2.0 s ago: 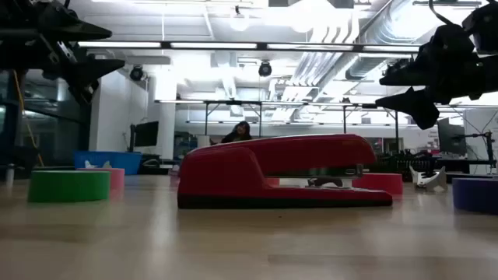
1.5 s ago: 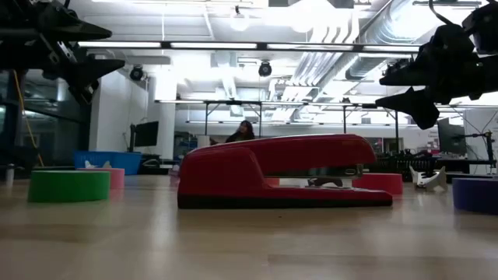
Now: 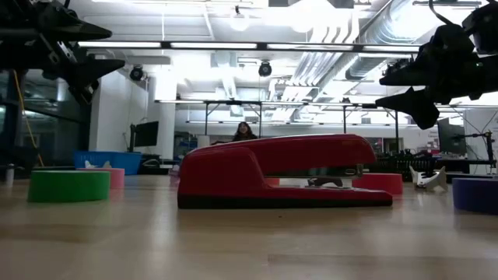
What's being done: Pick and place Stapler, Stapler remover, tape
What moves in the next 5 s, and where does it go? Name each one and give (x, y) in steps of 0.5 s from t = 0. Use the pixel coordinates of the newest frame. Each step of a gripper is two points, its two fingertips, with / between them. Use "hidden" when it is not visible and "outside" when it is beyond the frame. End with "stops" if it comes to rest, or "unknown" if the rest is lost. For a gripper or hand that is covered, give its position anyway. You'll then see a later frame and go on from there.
robot's right gripper: (378, 85)/(375, 103) (378, 85)/(375, 103) (378, 85)/(375, 103) (378, 85)/(375, 103) (377, 84)/(375, 102) (372, 68)/(376, 84) (360, 75)/(370, 85) (335, 99)/(347, 111) (337, 97)/(351, 108) (342, 112)/(356, 117) (326, 126)/(336, 132)

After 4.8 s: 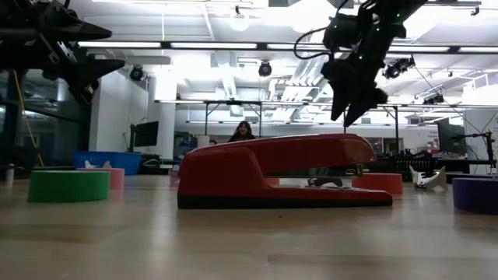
robot's right gripper: (331, 122)/(342, 128) (326, 127)/(331, 131) (324, 123)/(318, 125) (320, 136)/(309, 134) (328, 153)/(308, 149) (327, 162)/(307, 157) (325, 162)/(306, 155) (314, 158)/(299, 151) (329, 157)/(305, 149) (335, 165)/(309, 157) (338, 182)/(313, 172)

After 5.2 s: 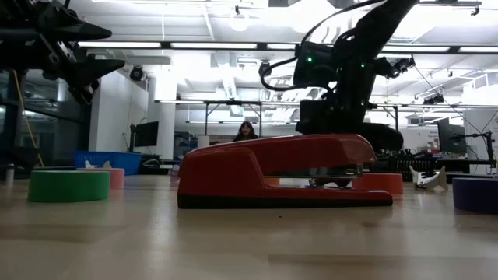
dark brown staple remover: (327, 184) hidden hidden hidden hidden hidden hidden (404, 145) (411, 149) (412, 155) hidden
robot's right gripper: (340, 187)/(315, 178) (339, 186)/(322, 180) (331, 182)/(327, 180) (319, 153)/(322, 153) (329, 154)/(336, 155) (351, 154)/(358, 154) (380, 142)/(388, 143) (403, 142)/(412, 142) (405, 151)/(416, 151) (407, 157)/(422, 156) (402, 159)/(431, 158)

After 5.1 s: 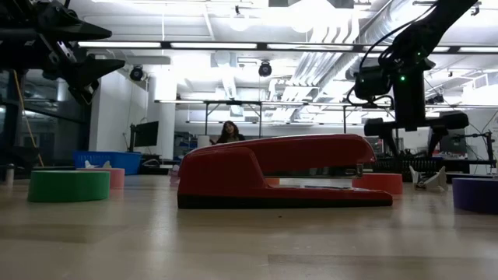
white staple remover: (429, 180) (429, 180) (429, 180) (429, 180) (429, 180) (429, 180) (429, 180) (429, 180) (429, 180) (426, 179) (416, 174)
robot's right gripper: (400, 159)/(429, 158) (388, 155)/(415, 153) (373, 148)/(399, 150) (376, 147)/(375, 149) (402, 148)/(369, 145) (411, 163)/(376, 157) (439, 166)/(391, 160) (453, 184)/(403, 180) (451, 185)/(408, 182) (443, 184)/(415, 183) (430, 184)/(420, 182)

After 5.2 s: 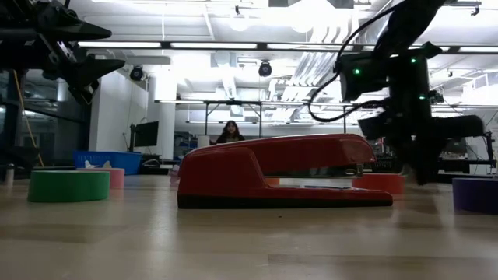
white staple remover: (412, 173) (381, 162) (385, 162) (393, 160) (401, 158) (405, 157) hidden hidden hidden hidden hidden
robot's right gripper: (422, 182)/(414, 180) (394, 172)/(397, 171) (382, 158)/(390, 157) (385, 148)/(394, 147) (398, 148)/(406, 147) (400, 156)/(417, 154) (398, 157)/(421, 155) (392, 154)/(415, 151) (376, 152)/(397, 152) (373, 151)/(394, 154) (378, 158)/(400, 163)

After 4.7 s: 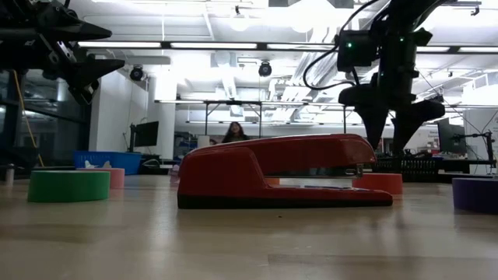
white staple remover: hidden hidden hidden hidden hidden hidden hidden hidden (451, 161) (412, 153) (374, 151)
robot's right gripper: (375, 151)/(396, 154) (388, 156)/(409, 161) (436, 150)/(457, 156) (476, 147)/outside outside outside outside outside (469, 178)/(479, 178) (393, 151)/(404, 154) (361, 149)/(370, 152)

